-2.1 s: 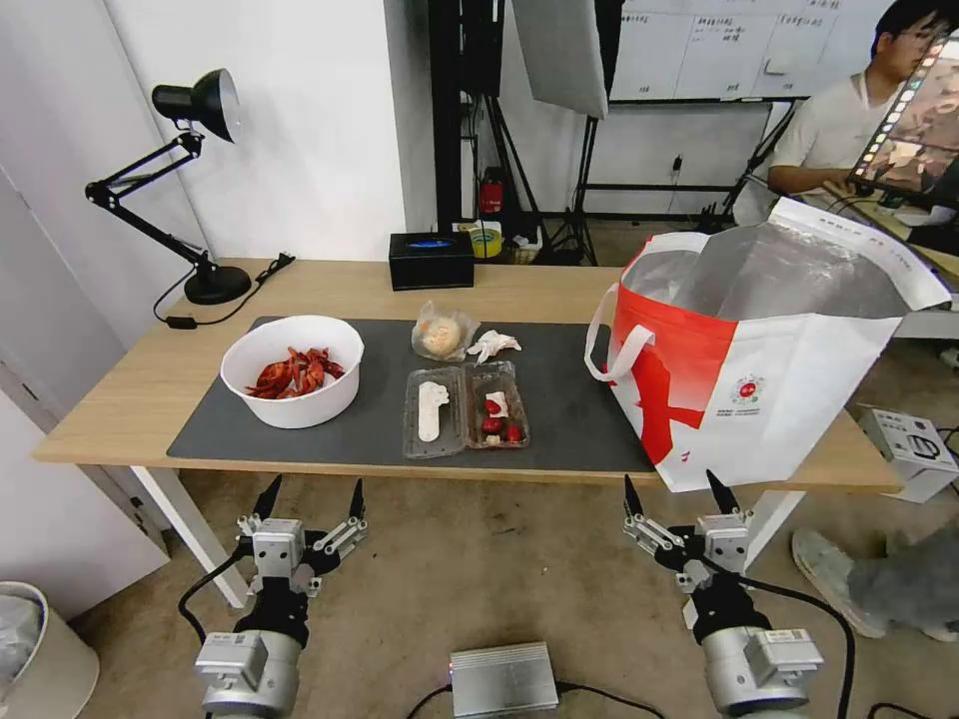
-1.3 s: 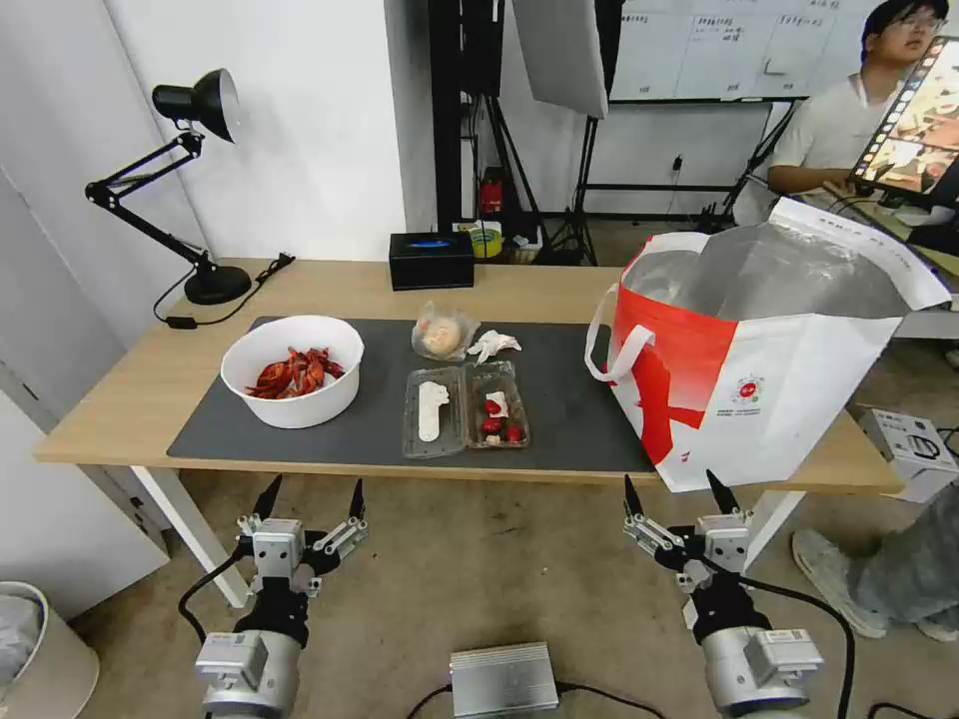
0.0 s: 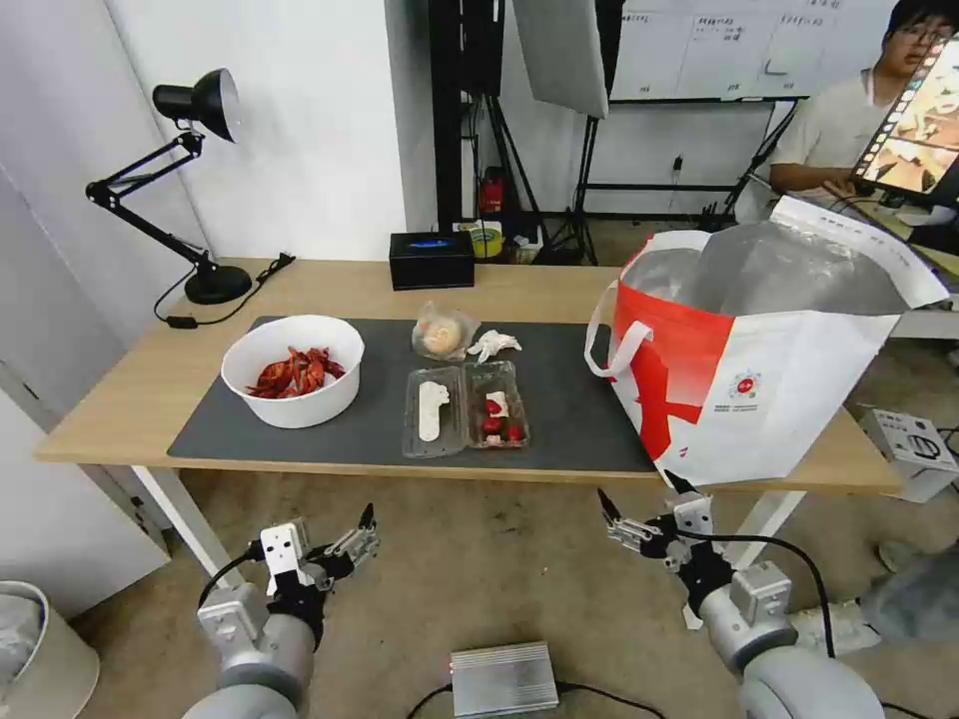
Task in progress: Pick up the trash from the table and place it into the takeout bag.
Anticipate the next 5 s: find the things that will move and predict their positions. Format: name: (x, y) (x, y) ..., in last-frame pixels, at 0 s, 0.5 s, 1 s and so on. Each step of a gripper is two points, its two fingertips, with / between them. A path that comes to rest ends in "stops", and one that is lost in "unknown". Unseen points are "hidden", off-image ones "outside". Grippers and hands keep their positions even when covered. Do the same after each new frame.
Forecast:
robot's left gripper: (302, 525)/(371, 506) (379, 519)/(421, 477) (437, 492)/(459, 440) (464, 472)/(483, 419) (471, 461)/(491, 409) (464, 457)/(485, 407) (453, 456)/(473, 405) (446, 456)/(465, 404) (438, 454)/(456, 401) (443, 445)/(461, 393) (445, 437)/(463, 385)
robot's right gripper: (668, 476)/(601, 494) (656, 469)/(590, 490) (644, 464)/(579, 487) (642, 466)/(578, 490) (637, 464)/(574, 489) (636, 466)/(574, 490) (631, 470)/(569, 493) (627, 475)/(566, 498) stops

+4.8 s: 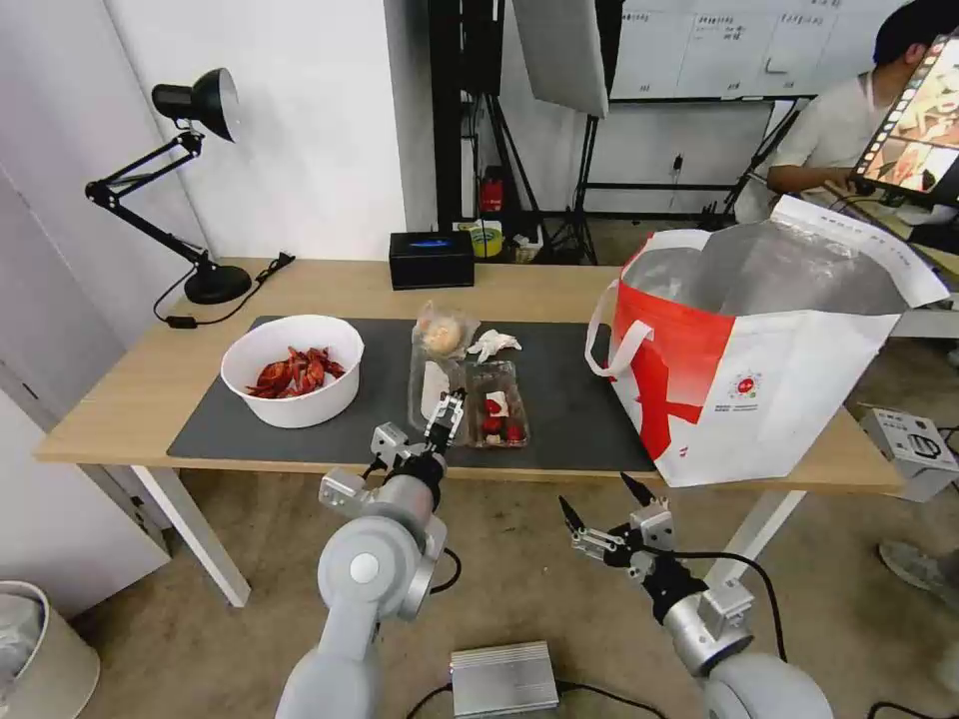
clear plastic clamshell box: (466, 398) (468, 397) (476, 397) (484, 397) (489, 397) stops
robot's left gripper: (445, 442)/(463, 390) (442, 436)/(460, 384) (437, 429)/(455, 377) (439, 422)/(455, 369) (472, 425)/(490, 373) (492, 420)/(522, 374) (477, 391)/(511, 389) (514, 400)/(518, 402) (521, 413)/(521, 413) (516, 420)/(516, 421) (512, 419)/(512, 419)
robot's right gripper: (623, 478)/(562, 502) (623, 480)/(562, 502) (621, 482)/(560, 504) (620, 482)/(558, 505) (623, 483)/(559, 504) (630, 479)/(564, 498) (640, 476)/(574, 494) (639, 476)/(574, 494) (641, 476)/(576, 493) (635, 467)/(575, 476) (624, 430)/(589, 412)

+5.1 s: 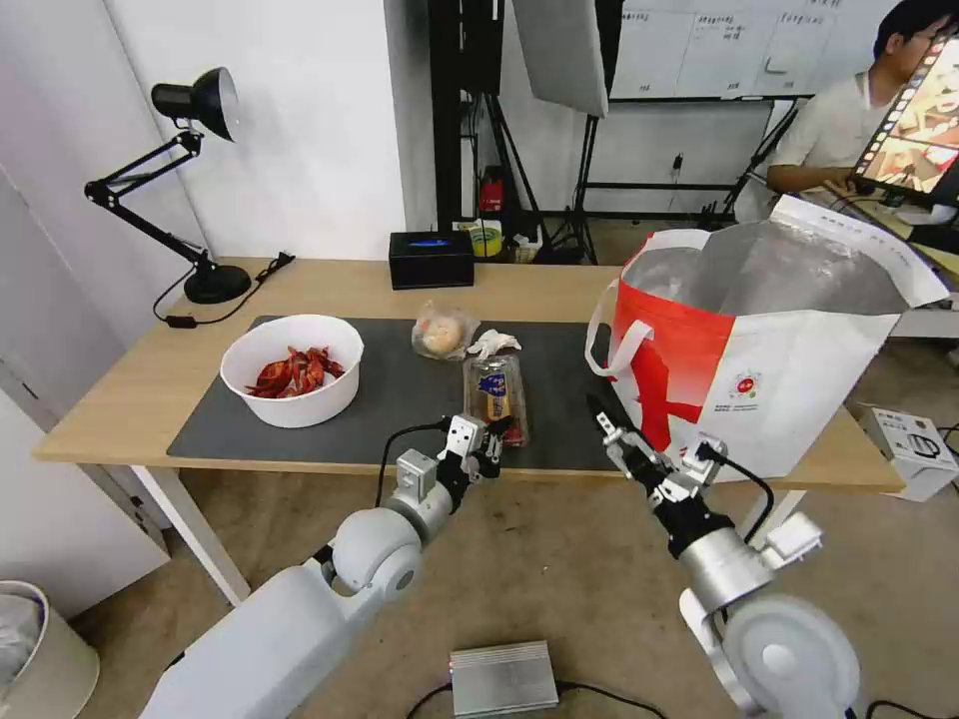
robot's right gripper: (621, 425)/(589, 403) (598, 406)/(576, 372) (566, 405)/(539, 369) (551, 402)/(517, 367) (533, 399)/(497, 364) (522, 396)/(485, 362) (518, 399)/(480, 366) (513, 401)/(474, 369) (510, 403)/(472, 370) (510, 402)/(470, 370) (503, 403)/(480, 385)

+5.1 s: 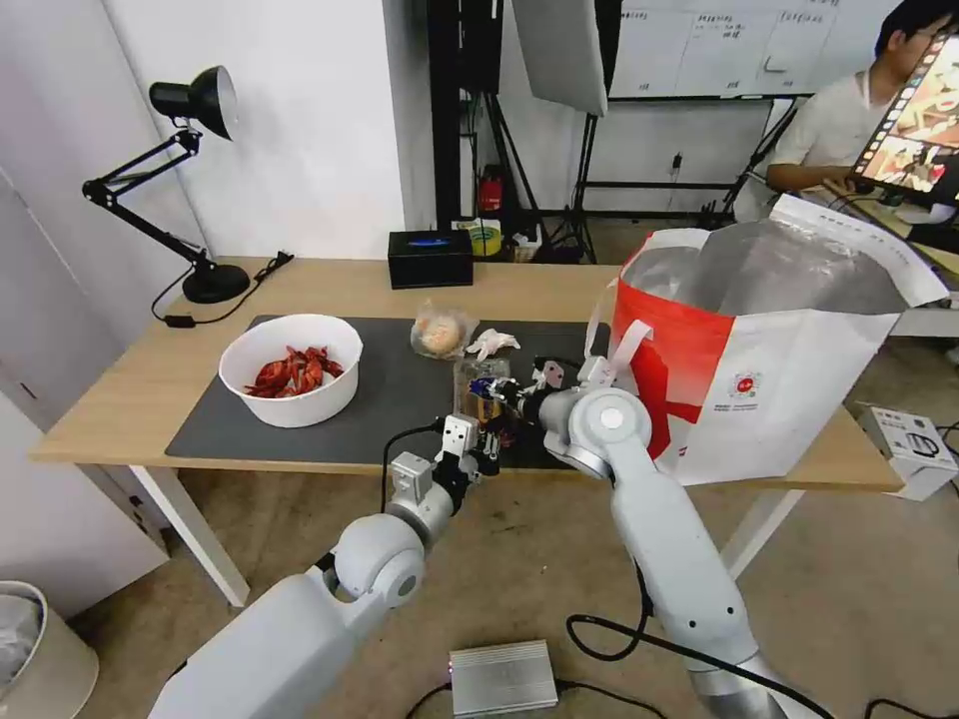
clear plastic clamshell box: (482, 403) (484, 404) (484, 406) (484, 407) (491, 384) (507, 349) (523, 305) (569, 243) (637, 211) (704, 206) (707, 235)
robot's left gripper: (507, 415)/(507, 415) (506, 413)/(506, 413) (472, 405)/(472, 405) (417, 420)/(417, 420) (389, 424)/(417, 429) (357, 425)/(418, 434) (350, 431)/(414, 438) (350, 434)/(413, 441) (360, 441)/(423, 448) (367, 442)/(428, 449) (369, 443)/(431, 450)
robot's right gripper: (501, 402)/(483, 388) (497, 397)/(497, 397) (500, 403)/(500, 402) (499, 399)/(499, 399) (498, 370)/(498, 370) (512, 342)/(512, 342) (535, 291)/(535, 291) (579, 224)/(579, 224) (698, 164)/(698, 164) (737, 184)/(736, 184) (745, 205)/(741, 202)

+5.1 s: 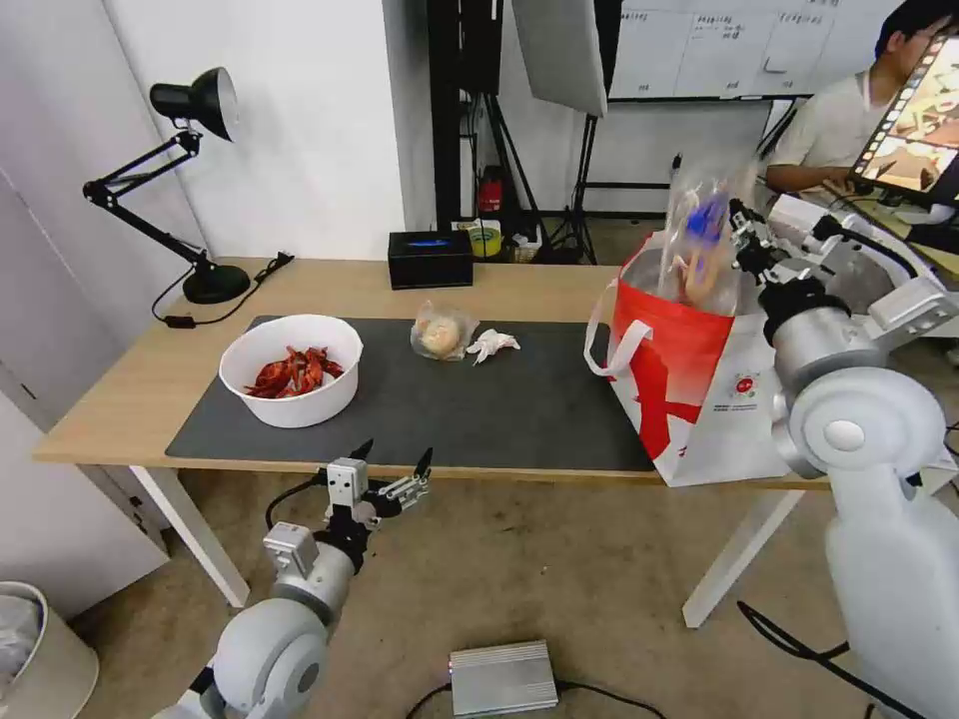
robot's left gripper: (369, 444)/(431, 451) (368, 442)/(431, 450) (365, 443)/(428, 450) (354, 442)/(416, 448) (337, 446)/(400, 454) (323, 455)/(387, 464) (318, 458)/(383, 468) (318, 459)/(383, 468) (305, 465)/(370, 471) stops
robot's right gripper: (745, 211)/(736, 205) (766, 230)/(727, 202) (737, 233)/(682, 203) (630, 314)/(568, 318) (623, 437)/(561, 452) (622, 469)/(561, 484) (609, 478)/(548, 492) (554, 409)/(501, 409) (524, 356)/(471, 354) (516, 344)/(463, 342) (520, 341)/(468, 338)

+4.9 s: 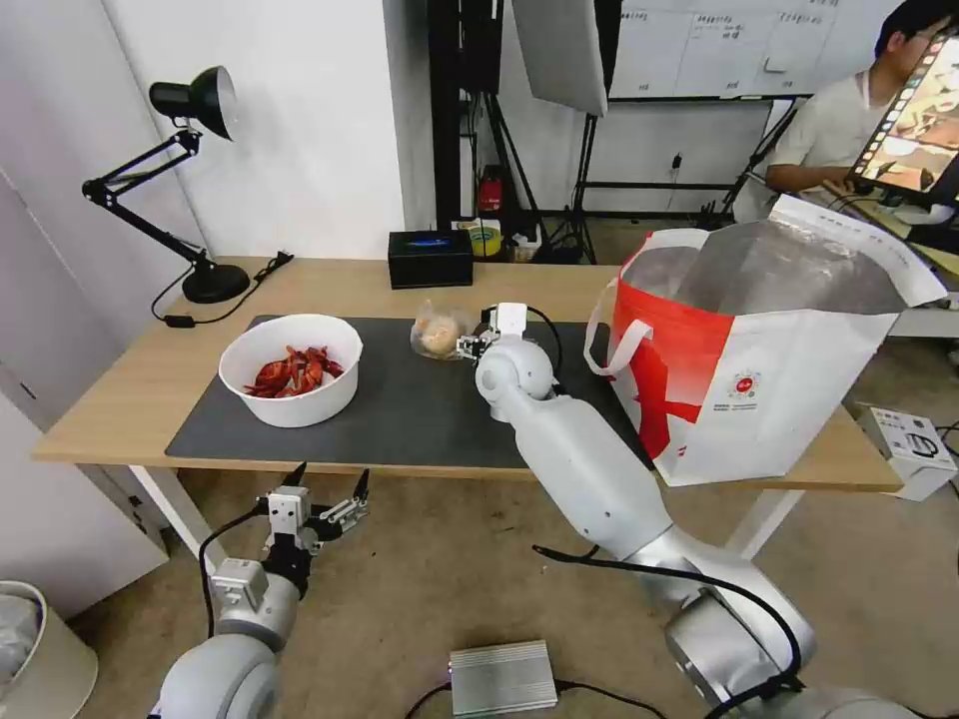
robot's left gripper: (303, 467)/(368, 472) (303, 467)/(368, 472) (309, 469)/(374, 475) (312, 469)/(377, 475) (312, 468)/(377, 474) (315, 467)/(380, 474) (317, 468)/(382, 475) (317, 466)/(382, 473) (324, 465)/(389, 472) stops
robot's right gripper: (521, 343)/(468, 340) (525, 335)/(473, 332) (526, 337)/(476, 335) (522, 337)/(472, 336) (523, 339)/(473, 340) (522, 341)/(473, 342) (524, 342)/(474, 343) (509, 346)/(484, 346) (493, 349)/(493, 349) (498, 335)/(497, 335) (520, 300)/(519, 300)

